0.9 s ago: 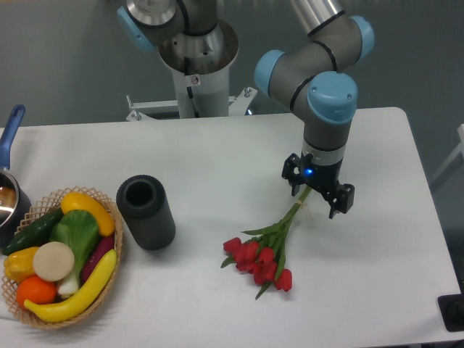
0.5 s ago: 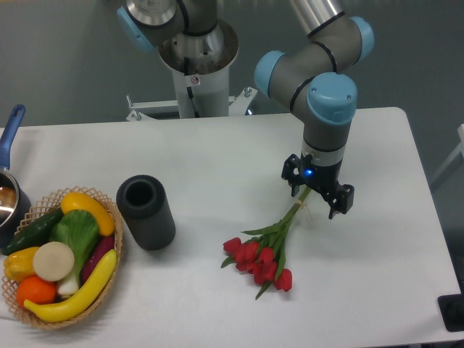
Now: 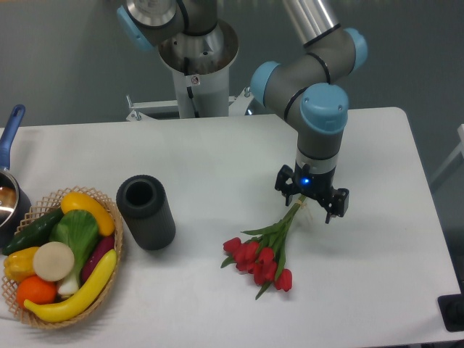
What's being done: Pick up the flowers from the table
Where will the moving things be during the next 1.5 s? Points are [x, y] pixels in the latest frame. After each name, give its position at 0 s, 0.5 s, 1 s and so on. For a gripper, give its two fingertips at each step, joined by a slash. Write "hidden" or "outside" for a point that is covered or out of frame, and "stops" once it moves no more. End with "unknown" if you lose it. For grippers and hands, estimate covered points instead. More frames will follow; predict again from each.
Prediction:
gripper: [330, 218]/[292, 203] [310, 231]/[276, 214] [299, 235]/[275, 223] [289, 228]/[286, 227]

